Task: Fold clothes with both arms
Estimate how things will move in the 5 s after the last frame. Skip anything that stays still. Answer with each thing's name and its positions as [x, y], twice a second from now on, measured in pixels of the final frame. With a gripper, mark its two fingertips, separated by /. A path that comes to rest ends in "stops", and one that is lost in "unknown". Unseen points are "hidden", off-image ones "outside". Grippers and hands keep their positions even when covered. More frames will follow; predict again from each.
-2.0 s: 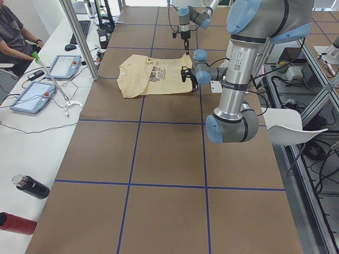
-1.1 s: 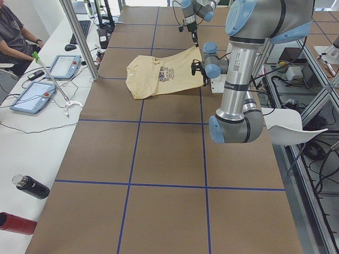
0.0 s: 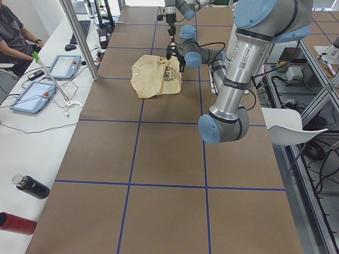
robot's left gripper: [181, 72]/[181, 72] [158, 78]/[158, 78] [152, 76]/[152, 75] [153, 74]/[153, 73] [151, 77]/[151, 76] [146, 79]/[146, 78] [139, 82]/[139, 81] [134, 88]/[134, 88] stops
robot's right gripper: [173, 42]/[174, 42] [157, 42]/[157, 42] [152, 43]/[152, 43] [149, 39]/[149, 39] [147, 39]/[147, 39] [142, 42]/[142, 42] [139, 45]/[139, 45] [137, 49]/[137, 48] [138, 50]/[138, 50] [138, 51]/[139, 51] [140, 53]/[140, 53]

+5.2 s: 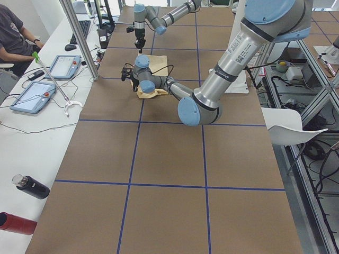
yellow t-shirt: [150, 77] [150, 77] [150, 77] [150, 77] [150, 77] [150, 77] [150, 77] [150, 77] [157, 78] [165, 79] [173, 80]
robot's left gripper: [134, 89]/[134, 89] [134, 91]/[135, 85] [135, 90]/[137, 78] [137, 82]/[139, 71] stops
robot's right gripper: [141, 53]/[141, 53] [139, 54]/[142, 52] [142, 50]/[146, 48] [155, 56]/[159, 53] [161, 59]/[166, 55] [164, 61]/[168, 58] [165, 61]/[167, 59] [167, 60]/[167, 60] [177, 63]/[177, 63] [198, 72]/[198, 72] [207, 76]/[208, 75]

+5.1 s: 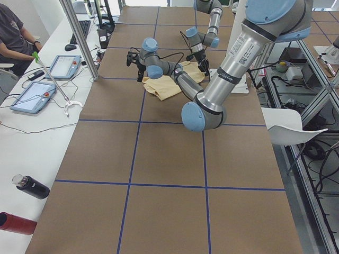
yellow t-shirt: [174, 80] [174, 80] [174, 80] [174, 80] [174, 80] [174, 80] [173, 79] [173, 79] [170, 79] [167, 80] [162, 81]
robot's left gripper: [138, 81]/[140, 70] [142, 84]/[143, 73] [157, 92]/[157, 80] [163, 97]/[163, 87] [163, 100]/[163, 90] [163, 102]/[162, 94] [163, 100]/[162, 95] [162, 96]/[162, 96] [156, 93]/[156, 92] [144, 88]/[144, 87] [136, 84]/[136, 83]
robot's right gripper: [207, 76]/[208, 75] [182, 67]/[188, 65] [163, 54]/[168, 53] [159, 52]/[164, 51] [158, 51]/[163, 51] [158, 51]/[163, 51] [158, 51]/[163, 50] [157, 50]/[162, 49] [155, 48]/[161, 48] [154, 47]/[160, 47] [154, 46]/[159, 46]

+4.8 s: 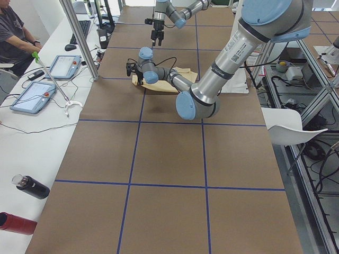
yellow t-shirt: [165, 80] [160, 81] [158, 82] stops
robot's left gripper: [139, 84]/[139, 84] [132, 86]/[132, 86] [127, 90]/[127, 86] [122, 91]/[122, 80] [127, 88]/[128, 77] [132, 88]/[134, 76] [133, 91]/[135, 80] stops
robot's right gripper: [154, 46]/[159, 46] [154, 46]/[159, 46] [154, 46]/[159, 46] [154, 47]/[159, 46] [158, 57]/[161, 54] [171, 69]/[170, 63] [181, 75]/[176, 69] [182, 76]/[177, 71] [182, 76]/[179, 73] [181, 76]/[179, 74] [179, 74]/[179, 74]

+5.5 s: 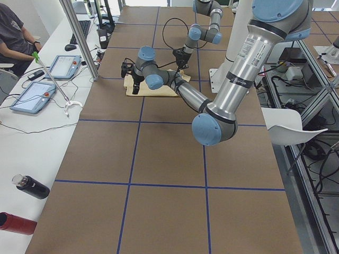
robot's right gripper: [178, 72]/[178, 72] [181, 69]/[181, 69] [183, 69]/[183, 69] [183, 66]/[183, 66] [182, 66]/[180, 63] [176, 66]/[172, 59] [173, 70]/[169, 63] [172, 71]/[169, 64] [171, 71]/[167, 63] [168, 69]/[165, 61] [164, 65]/[162, 58]

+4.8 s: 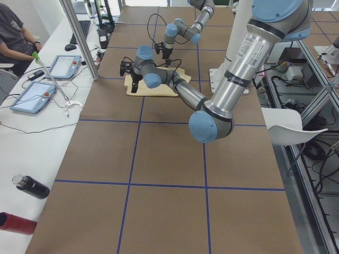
robot's left gripper: [132, 92]/[134, 81] [132, 92]/[134, 81] [135, 92]/[136, 80] [156, 87]/[154, 75] [178, 90]/[174, 79] [182, 94]/[178, 82] [181, 95]/[178, 84] [181, 96]/[177, 86] [181, 97]/[178, 87] [180, 95]/[178, 88] [180, 94]/[179, 91]
robot's right gripper: [166, 67]/[164, 59] [161, 63]/[159, 56] [162, 62]/[161, 55] [165, 59]/[166, 53] [166, 58]/[167, 54] stops

